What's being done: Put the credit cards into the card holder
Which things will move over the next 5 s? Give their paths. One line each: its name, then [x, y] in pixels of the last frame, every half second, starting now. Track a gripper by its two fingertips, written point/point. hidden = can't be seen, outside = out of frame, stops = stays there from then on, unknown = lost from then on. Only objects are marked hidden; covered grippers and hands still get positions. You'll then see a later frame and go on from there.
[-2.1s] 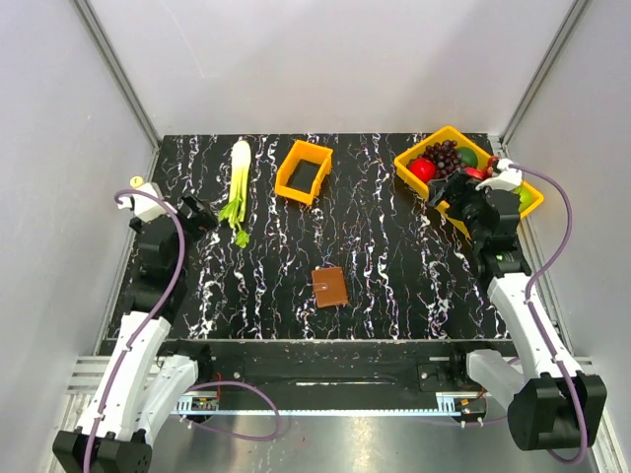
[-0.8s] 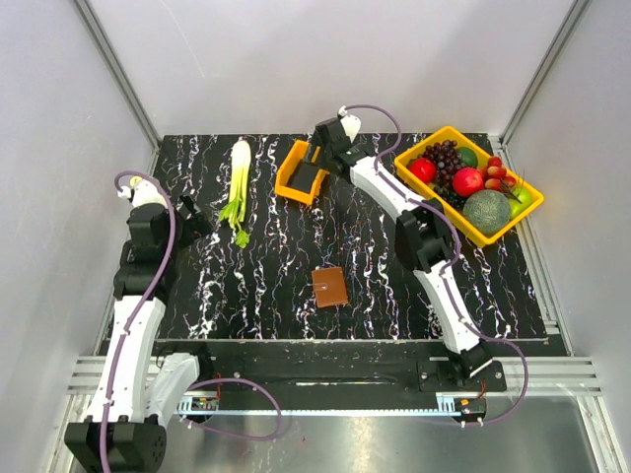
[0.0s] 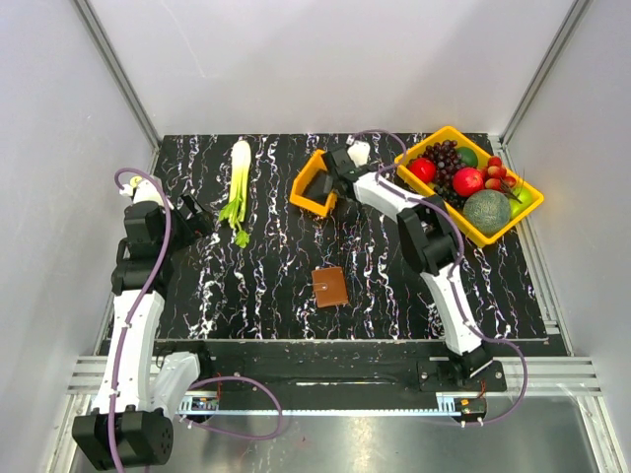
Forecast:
small orange bin: [318, 183] [336, 199] [351, 212] stops
stack of black credit cards: [317, 187] [335, 203] [350, 216] stops
left gripper: [209, 227]/[186, 195] [224, 231]/[204, 198] [242, 236]/[226, 202] [288, 272]/[290, 240] [308, 286]/[308, 259] [317, 292]/[316, 272] [318, 292]/[317, 273] [321, 294]/[323, 274] [326, 296]/[331, 278] [330, 293]/[335, 278] [328, 288]/[334, 276]
right gripper: [334, 193]/[325, 187] [353, 204]/[344, 199] [369, 211]/[358, 205] [371, 287]/[361, 273] [358, 292]/[345, 284] [353, 295]/[339, 287] [353, 294]/[338, 287] [353, 292]/[340, 288] stops

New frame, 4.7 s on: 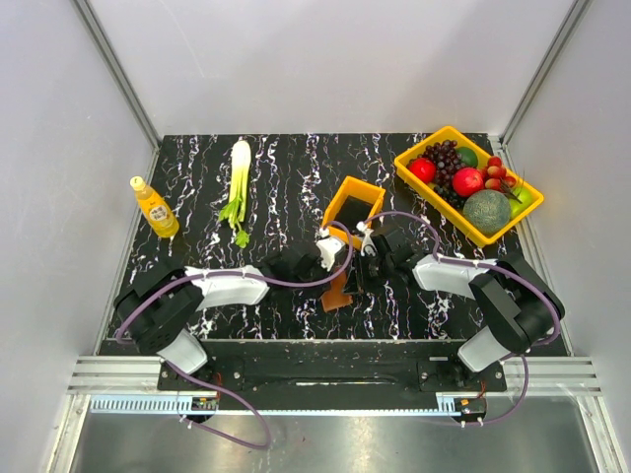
brown leather card holder: [334, 290] [334, 289] [331, 288] [327, 289] [322, 290] [313, 286] [308, 284] [309, 287] [281, 294] [307, 288] [324, 286]
left gripper: [330, 288]/[336, 275] [326, 289]/[332, 277] [313, 292]/[315, 283] [309, 293]/[310, 283] [305, 293]/[306, 284] [305, 281]/[303, 272] [306, 272]/[305, 265] [305, 272]/[304, 265] [285, 280]/[283, 273] [304, 271]/[302, 266] [312, 270]/[310, 266]
right gripper: [356, 293]/[343, 291] [357, 293]/[344, 291] [355, 291]/[342, 288] [346, 290]/[334, 287] [337, 289]/[326, 286] [330, 288]/[323, 281] [331, 286]/[322, 281] [329, 284]/[320, 277] [322, 288]/[309, 282] [336, 281]/[324, 272] [343, 279]/[332, 270]

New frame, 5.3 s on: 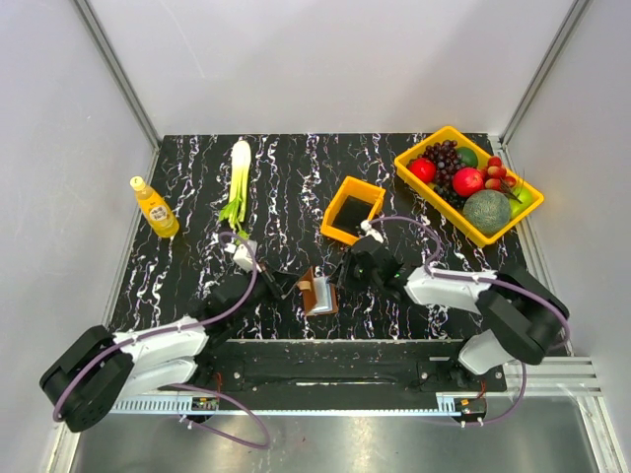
brown leather card holder: [318, 294] [313, 292] [302, 294] [294, 296] [297, 294] [300, 292] stops
left gripper: [299, 283]/[298, 278] [286, 286]/[286, 279] [273, 294]/[277, 281] [269, 295]/[279, 275] [274, 295]/[281, 280] [279, 295]/[283, 286] stops
right gripper: [337, 287]/[328, 281] [321, 290]/[309, 286] [303, 295]/[292, 291] [294, 297]/[284, 293] [304, 290]/[295, 285] [315, 284]/[306, 277] [320, 286]/[311, 279] [325, 287]/[315, 281] [326, 289]/[315, 282] [320, 289]/[307, 284] [313, 290]/[297, 285]

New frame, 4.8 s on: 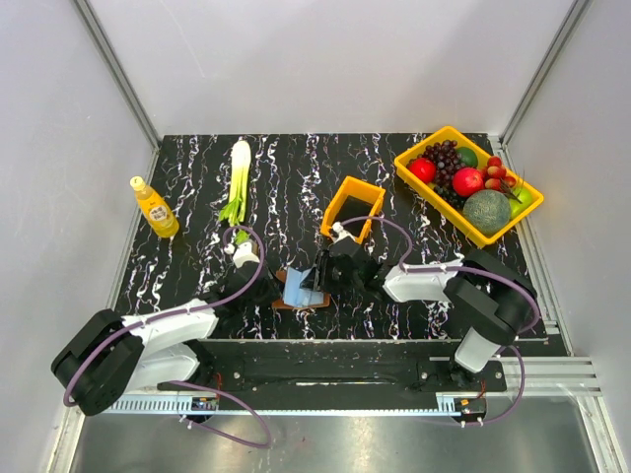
left gripper: [280, 294]/[284, 285] [280, 293]/[284, 284] [272, 291]/[277, 275] [286, 294]/[297, 278] [296, 296]/[307, 279] [300, 300]/[308, 282] [310, 307]/[314, 292] [315, 305]/[317, 288] stops
right gripper: [315, 290]/[301, 286] [307, 290]/[290, 284] [307, 287]/[292, 283] [314, 285]/[304, 280] [316, 285]/[308, 279] [318, 284]/[309, 279] [320, 280]/[312, 274] [325, 272]/[317, 265] [339, 245]/[330, 239] [361, 210]/[349, 204] [373, 205]/[361, 202]

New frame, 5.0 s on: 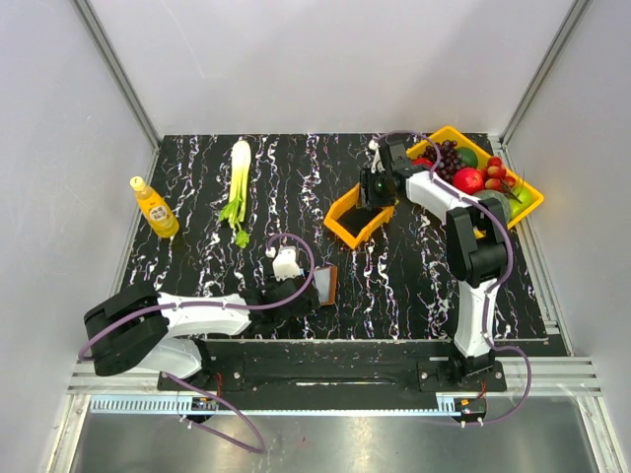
small orange bin: [360, 214] [372, 224] [379, 234] [376, 243] [376, 251] stops
stack of black credit cards: [359, 218] [371, 226] [378, 234] [375, 243] [375, 252] [377, 251] [376, 252] stops
brown leather card holder: [309, 286] [309, 286] [309, 286] [309, 286] [309, 286] [312, 284] [317, 280] [321, 276] stops
left gripper: [315, 305]/[317, 288] [315, 305]/[317, 288] [315, 305]/[317, 288] [315, 305]/[317, 288] [317, 304]/[318, 287] [322, 302]/[323, 284] [328, 296]/[328, 277] [334, 292]/[333, 273] stops
right gripper: [374, 207]/[361, 204] [372, 219]/[359, 215] [369, 233]/[356, 229] [366, 250]/[354, 247] [377, 259]/[365, 256] [375, 254]/[363, 252] [374, 251]/[362, 249] [374, 245]/[361, 242] stops

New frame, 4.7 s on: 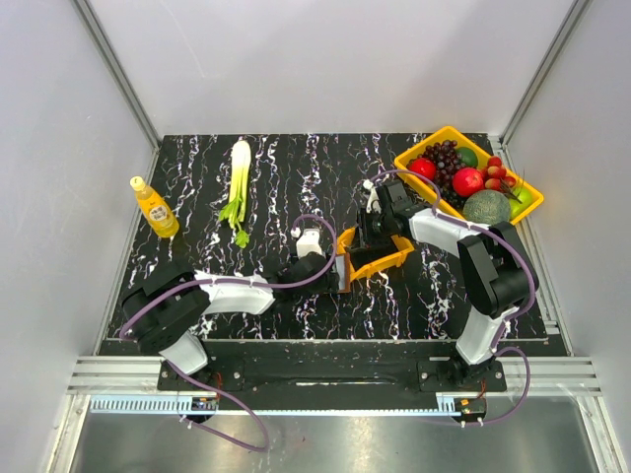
right gripper: [373, 243]/[360, 241] [374, 243]/[361, 241] [374, 242]/[361, 240] [372, 242]/[357, 241] [368, 242]/[350, 244] [369, 245]/[353, 246] [369, 247]/[352, 248] [369, 247]/[355, 248] [371, 250]/[358, 250] [369, 250]/[351, 252] [370, 249]/[356, 250]

